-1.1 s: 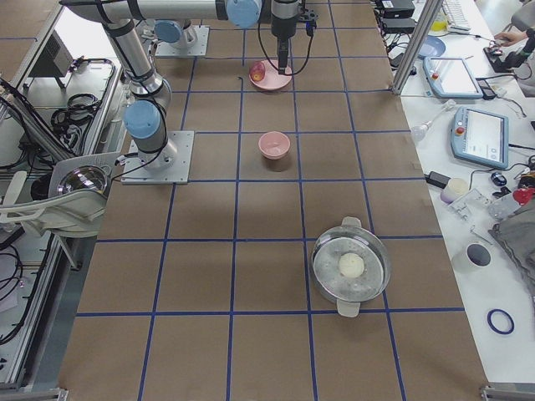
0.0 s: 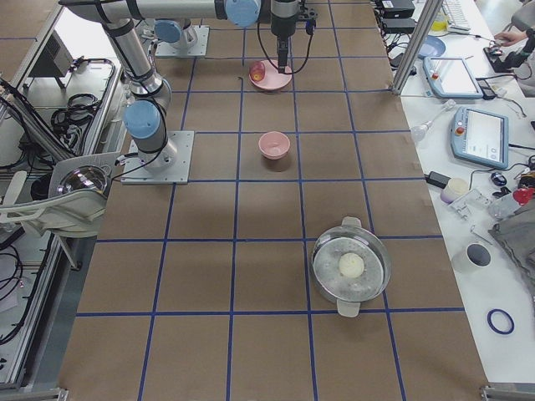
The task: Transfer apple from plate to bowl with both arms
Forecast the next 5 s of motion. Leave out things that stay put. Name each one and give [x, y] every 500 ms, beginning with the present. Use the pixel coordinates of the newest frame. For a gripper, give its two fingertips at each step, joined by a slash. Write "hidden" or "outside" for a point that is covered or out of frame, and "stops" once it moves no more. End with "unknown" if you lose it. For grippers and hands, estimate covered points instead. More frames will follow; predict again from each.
red apple: [257, 72] [257, 72] [257, 72] [257, 72] hidden hidden hidden hidden hidden [268, 62] [282, 49]
left gripper: outside outside outside outside outside outside [264, 56]/[264, 49] [265, 63]/[265, 56] [266, 70]/[266, 62] [273, 68]/[273, 60] [288, 55]/[288, 48]
right gripper: [283, 72]/[283, 66] [283, 72]/[283, 66] [283, 72]/[283, 66] [283, 77]/[284, 71] [286, 97]/[288, 91] [289, 117]/[293, 112] [291, 135]/[296, 130] [287, 147]/[293, 142] [284, 159]/[289, 153] [280, 163]/[286, 158] [277, 157]/[283, 155]

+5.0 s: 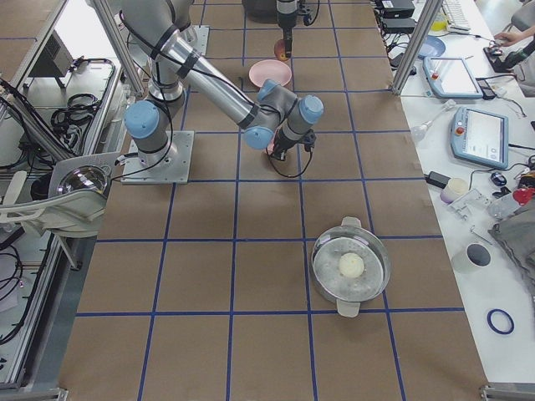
red apple: [282, 49] [282, 48] [283, 47] hidden hidden hidden [271, 92] [271, 98] stops
small pink bowl: [273, 142] [272, 124] [271, 105] [271, 97] stops
left gripper: [288, 55]/[288, 48] [288, 54]/[288, 46] [289, 52]/[289, 45] [288, 55]/[288, 47] [285, 61]/[285, 53] [281, 77]/[281, 69] [278, 96]/[277, 89] [278, 102]/[277, 94] [278, 87]/[277, 80] [279, 69]/[278, 62] [282, 55]/[282, 48]
right gripper: [277, 158]/[283, 156] [276, 139]/[282, 137] [276, 120]/[282, 118] [278, 112]/[283, 109] [281, 114]/[286, 109] [288, 112]/[293, 106] [295, 106]/[299, 100] [296, 99]/[299, 92] [292, 88]/[294, 81] [288, 77]/[290, 71] [286, 76]/[288, 69]

